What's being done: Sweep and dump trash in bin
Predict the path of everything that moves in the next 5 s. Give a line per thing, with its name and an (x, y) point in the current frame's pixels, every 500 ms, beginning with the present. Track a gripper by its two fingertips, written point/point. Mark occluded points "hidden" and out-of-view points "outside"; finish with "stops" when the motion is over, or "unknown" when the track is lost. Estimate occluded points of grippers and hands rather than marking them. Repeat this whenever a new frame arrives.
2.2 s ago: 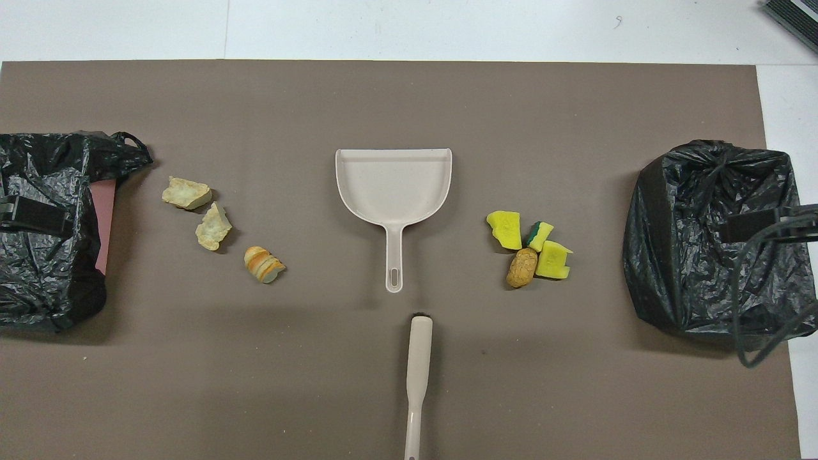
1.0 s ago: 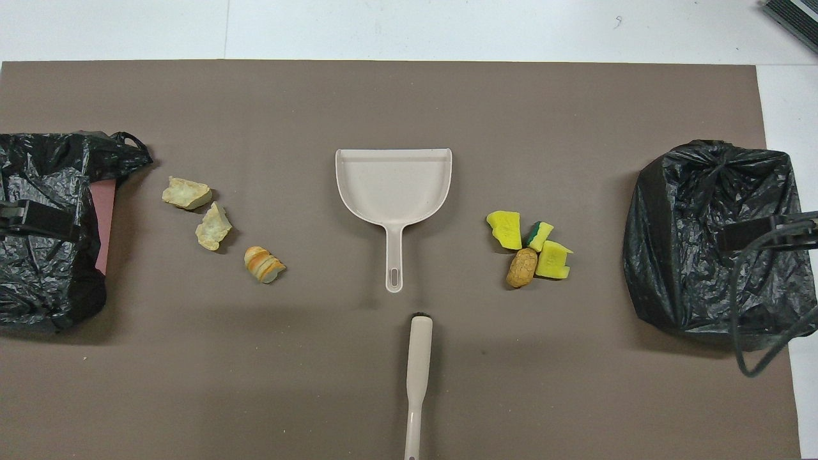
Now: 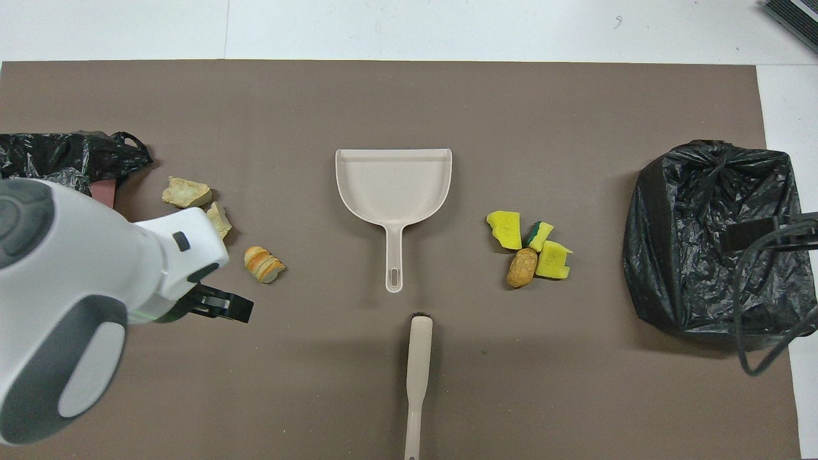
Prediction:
beige hand brush: (417, 386) (417, 386) (417, 386) (417, 386) (417, 386) (406, 385) (359, 357) (310, 311) (259, 260) (198, 224) (130, 200)
robot's left gripper: (270, 325)/(211, 312) (368, 374)/(312, 362) (419, 412)/(368, 399) (440, 428)/(390, 417) (428, 423)/(405, 417) (407, 418)/(393, 416) (372, 400)/(358, 399) (310, 327)/(296, 327) (259, 281)/(244, 281) (198, 239)/(183, 238) (116, 228)/(100, 226)
robot's right gripper: (805, 238)/(728, 241) (804, 238)/(727, 242) (803, 238)/(726, 242) (803, 238)/(726, 242) (803, 238)/(726, 242) (800, 238)/(723, 242) (720, 227)/(652, 238) (575, 219)/(517, 225) (452, 249)/(400, 249) (420, 258)/(373, 261) (409, 260)/(388, 262)

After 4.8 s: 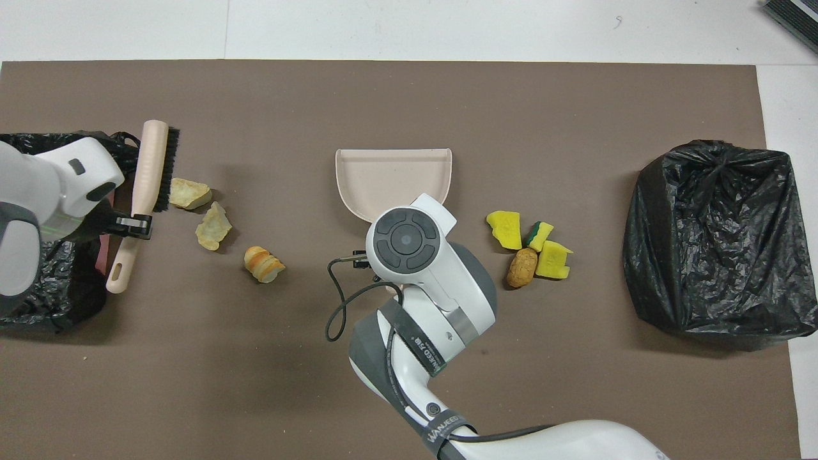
beige dustpan: (394, 199) (391, 198) (390, 203) (383, 243) (377, 279) (375, 282) (372, 288) (373, 289) (373, 289) (386, 280) (425, 253)
beige hand brush: (143, 202) (113, 197) (120, 201) (142, 245) (168, 257) (191, 265) (265, 296) (338, 325) (335, 313) (301, 287) (285, 287)
pale bread chunk: (187, 193) (187, 193) (187, 193) (190, 195) (210, 201) (234, 208) (306, 232) (374, 255) (376, 257) (380, 248) (424, 219)
pale bread chunk: (213, 226) (213, 226) (213, 226) (214, 226) (217, 229) (236, 237) (302, 262) (375, 286) (388, 288) (401, 282) (440, 255)
orange-striped croissant piece: (263, 264) (263, 264) (263, 264) (263, 264) (263, 264) (270, 271) (282, 281) hidden (358, 315) (361, 302) (393, 273)
robot's left gripper: (140, 231)/(125, 229) (119, 223)/(105, 221) (131, 251)/(118, 250) (140, 281)/(127, 279) (173, 282)/(159, 281) (228, 303)/(215, 301) (298, 328)/(285, 327) (353, 358)/(340, 357) (352, 336)/(338, 336) (306, 307)/(291, 308) (291, 306)/(277, 308)
robot's right gripper: (417, 258)/(378, 260) (413, 259)/(397, 263) (464, 243)/(451, 255) (470, 266)/(467, 283) (452, 289)/(448, 306) (448, 300)/(444, 316) (450, 301)/(445, 317) (451, 302)/(447, 318) (451, 302)/(447, 318) (451, 302)/(447, 318) (494, 284)/(487, 301)

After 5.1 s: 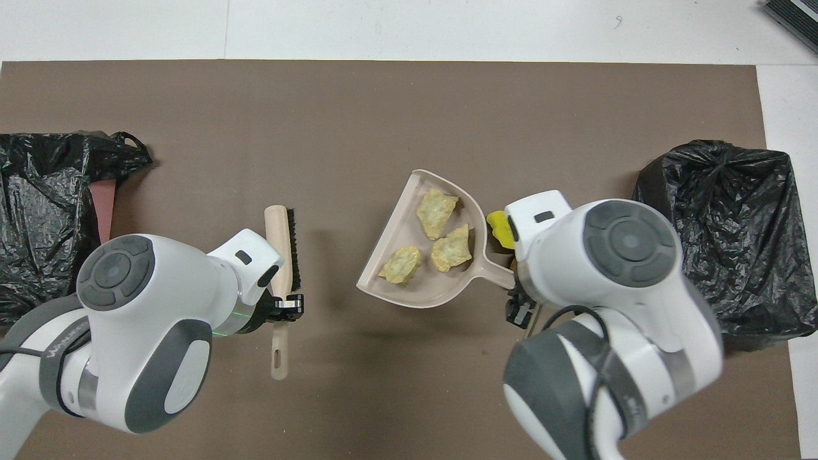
beige dustpan: (436, 245) (583, 215) (688, 222) (750, 248) (800, 268) (752, 236) (683, 196) (501, 170) (452, 175) (373, 183) (368, 184)
beige hand brush: (280, 287) (325, 332) (351, 362) (360, 372) (367, 379) stops
pale bread chunk: (436, 211) (583, 179) (680, 185) (684, 219) (687, 243) hidden hidden (688, 241) stops
pale bread chunk: (451, 248) (599, 221) (695, 227) (709, 250) (720, 263) stops
orange-striped croissant piece: (401, 264) (542, 233) (638, 241) (669, 269) (694, 291) (694, 291) (694, 291) hidden (694, 291) stops
robot's left gripper: (291, 312)/(277, 314) (335, 354)/(321, 355) (374, 402)/(360, 402) (385, 396)/(351, 399) (343, 323)/(294, 329) (264, 273)/(211, 273) (160, 242)/(102, 241) (111, 204)/(48, 207) (108, 194)/(41, 196) (111, 198)/(44, 200) (114, 206)/(48, 208)
robot's right gripper: (521, 276)/(514, 293) (685, 256)/(676, 274) outside outside outside outside (784, 246)/(767, 264) (541, 241)/(523, 248) (418, 242)/(401, 242) (377, 241)/(360, 241) (382, 241)/(352, 241)

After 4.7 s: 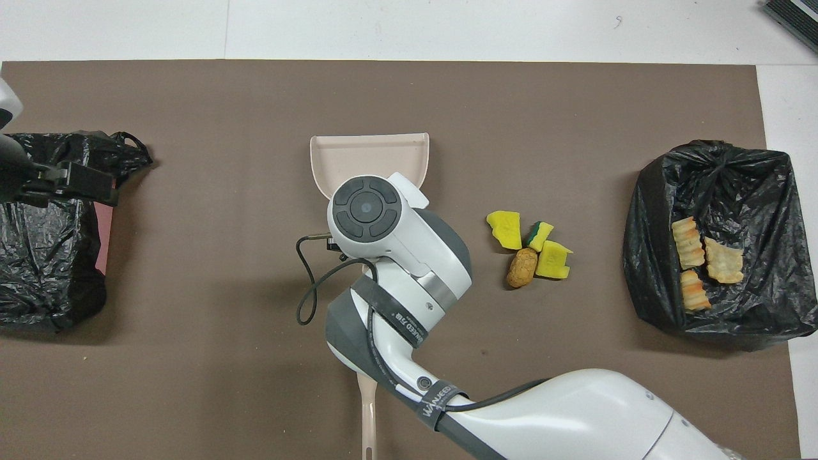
beige dustpan: (371, 184) (365, 184) (363, 184) (363, 184) (363, 184) (363, 184) (363, 184) (361, 172) (346, 176) (329, 202) (311, 238)
beige hand brush: (367, 379) (367, 379) (367, 379) (367, 379) (367, 379) (367, 379) (373, 378) (435, 355) (527, 306) (585, 288) (600, 288)
robot's left gripper: (111, 199)/(44, 201) (114, 210)/(48, 212) (185, 212)/(122, 211) (292, 215)/(235, 217) (352, 234)/(302, 234) (377, 250)/(328, 250) (377, 251)/(336, 253) (369, 234)/(353, 236) (353, 238)/(337, 239) (315, 288)/(297, 285) (279, 327)/(263, 322)
robot's right gripper: (374, 238)/(358, 238) (386, 243)/(350, 244) (402, 313)/(349, 317) (402, 401)/(351, 410) (403, 410)/(355, 418) (382, 414)/(367, 416) (385, 412)/(371, 414) (447, 395)/(432, 396) (539, 338)/(524, 338) (610, 317)/(596, 319) (617, 317)/(604, 320)

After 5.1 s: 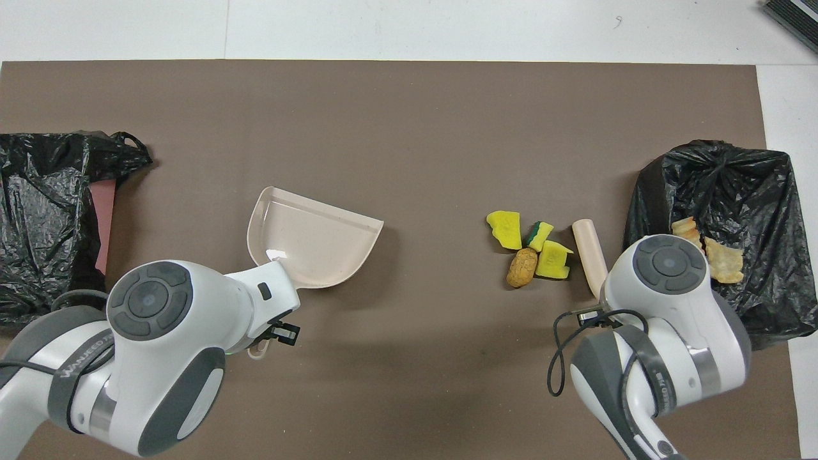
beige dustpan: (305, 248) (294, 250) (316, 258) (335, 273) (349, 282) (356, 284) (357, 284) (356, 282) (355, 281) (353, 279) (336, 262)
beige hand brush: (602, 289) (540, 294) (518, 293) (514, 286) (483, 301) (431, 329) (426, 319) (441, 283) (439, 272) (421, 308) (469, 327)
yellow sponge piece: (505, 229) (487, 226) (466, 225) (460, 222) (445, 222) (422, 222) (420, 223) (416, 225) (397, 232) (362, 244) (351, 229)
small yellow-green sponge piece: (538, 235) (507, 236) (485, 236) (480, 232) (450, 242) (396, 263) (379, 264) (375, 260) (366, 258) (336, 262) (318, 248)
yellow sponge piece with green backing: (553, 261) (516, 263) (493, 263) (487, 259) (455, 269) (393, 291) (370, 299) (366, 295) (363, 293) (359, 291) (342, 274)
brown nugget: (521, 267) (491, 275) (477, 280) (477, 280) (449, 293) (394, 319) (378, 324) (376, 321) (374, 318) (372, 315) (358, 299)
robot's left gripper: (272, 326)/(255, 320) (240, 317)/(227, 307) (238, 302)/(231, 287) (255, 309)/(250, 292) (278, 319)/(273, 303) (284, 319)/(278, 303) (280, 313)/(277, 297) (280, 315)/(275, 299) (281, 317)/(275, 301) (281, 317)/(276, 301) (255, 299)/(249, 284)
robot's right gripper: (604, 315)/(591, 318) (551, 326)/(538, 327) (529, 328)/(516, 329) (525, 319)/(512, 320) (495, 334)/(483, 335) (430, 378)/(417, 380) (478, 353)/(464, 355) (528, 276)/(515, 281) (471, 312)/(459, 317) (440, 349)/(427, 354) (493, 385)/(477, 386)

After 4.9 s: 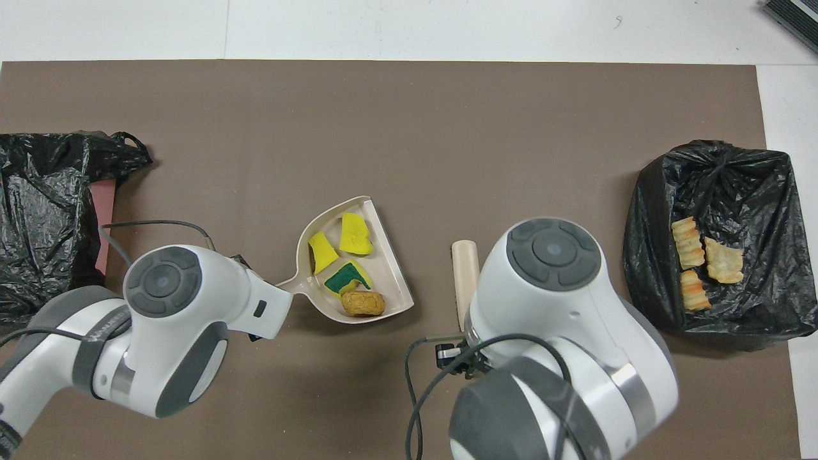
beige dustpan: (340, 266) (314, 240) (257, 216) (135, 204) (48, 207) (10, 211) hidden hidden hidden hidden (3, 215)
beige hand brush: (470, 321) (460, 360) (426, 378) (406, 382) stops
yellow sponge piece: (355, 234) (330, 205) (275, 182) (160, 169) (76, 170) (32, 176) hidden hidden (6, 220) (21, 226) (27, 230)
small yellow-green sponge piece: (322, 252) (294, 225) (237, 201) (122, 187) (40, 184) (3, 180) hidden hidden hidden (1, 187) hidden
yellow sponge piece with green backing: (346, 277) (321, 254) (265, 233) (146, 221) (59, 222) (13, 224) hidden hidden hidden hidden hidden
brown nugget: (362, 303) (337, 280) (279, 262) (156, 254) (67, 257) (17, 259) hidden (56, 249) stops
robot's left gripper: (262, 305)/(256, 289) (213, 275)/(206, 258) (113, 247)/(109, 229) (3, 239)/(1, 220) outside outside outside outside outside outside outside
robot's right gripper: (489, 373)/(472, 374) (467, 416)/(451, 417) (416, 422)/(401, 423) (414, 419)/(400, 419) (429, 406)/(385, 409) (462, 337)/(409, 337) (550, 261)/(489, 261) (682, 220)/(619, 209) (798, 224)/(725, 219) outside/(755, 222) outside/(766, 227)

